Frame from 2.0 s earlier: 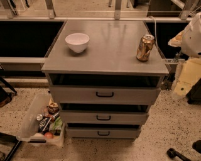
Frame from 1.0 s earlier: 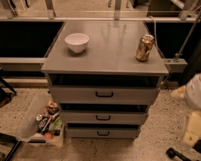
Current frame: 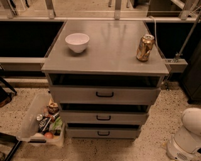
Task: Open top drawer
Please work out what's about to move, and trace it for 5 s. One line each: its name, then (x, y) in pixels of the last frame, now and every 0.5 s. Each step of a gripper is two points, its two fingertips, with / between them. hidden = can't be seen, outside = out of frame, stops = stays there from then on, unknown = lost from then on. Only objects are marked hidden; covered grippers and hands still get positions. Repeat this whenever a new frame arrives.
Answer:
robot gripper with cream fingers: (161, 146)/(172, 160) (160, 145)/(170, 160) (157, 145)/(163, 160) (155, 141)/(156, 160) (152, 136)/(155, 160) (132, 108)/(146, 160) (126, 95)/(136, 158) (131, 92)/(138, 156) (141, 76)/(141, 136) (144, 68)/(140, 127) (143, 66)/(137, 121)

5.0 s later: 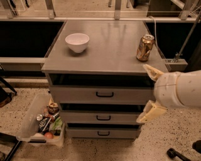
robot gripper with cream fingers: (143, 66)/(137, 121) (146, 65)/(142, 117) (149, 64)/(147, 116) (147, 70)/(144, 120) (140, 87)/(136, 130) (139, 93)/(134, 133) (139, 92)/(134, 132) (140, 91)/(135, 131) (137, 87)/(133, 125) (132, 83)/(129, 118) (127, 81)/(124, 111)

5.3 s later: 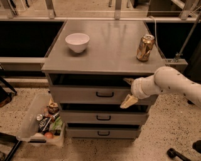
grey drawer with black handle: (105, 91) (105, 91) (104, 92) (104, 93) (104, 94) (104, 94) (105, 95) (105, 96) (104, 97) (104, 97) (104, 98)
robot gripper with cream fingers: (123, 79)/(121, 107) (122, 83)/(120, 98) (121, 86)/(120, 96) (121, 88)/(120, 97) (122, 91)/(121, 99) (122, 92)/(122, 100) (123, 93)/(122, 101) (123, 94)/(122, 102) (123, 95)/(123, 103) (124, 96)/(123, 104) (125, 98)/(124, 106)

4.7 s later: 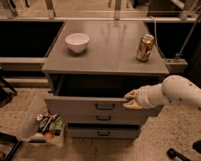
grey drawer with black handle: (104, 97) (104, 99) (104, 99) (104, 101) (104, 103) (104, 103) (104, 103) (104, 104) (104, 106) stops
robot gripper with cream fingers: (124, 97)/(123, 105) (125, 99)/(124, 107) (125, 100)/(125, 108) (126, 102)/(126, 110) (128, 105)/(128, 113) (128, 107)/(128, 114) (129, 108)/(129, 115) (129, 109)/(129, 116) (130, 111)/(130, 119) (131, 113)/(130, 120) (131, 113)/(131, 120)

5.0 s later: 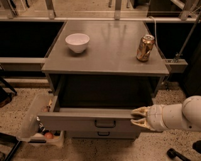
grey drawer with black handle: (104, 107) (103, 109) (103, 110) (103, 111) (103, 111) (103, 112) (103, 114) stops
robot gripper with cream fingers: (131, 113)/(131, 120) (132, 116)/(132, 124) (133, 118)/(133, 125) (133, 120)/(133, 127) (134, 120)/(134, 127) (135, 122)/(135, 129) (136, 126)/(137, 133) (138, 128)/(138, 133) (139, 130)/(139, 134) (141, 124)/(142, 143) (142, 117)/(144, 153)

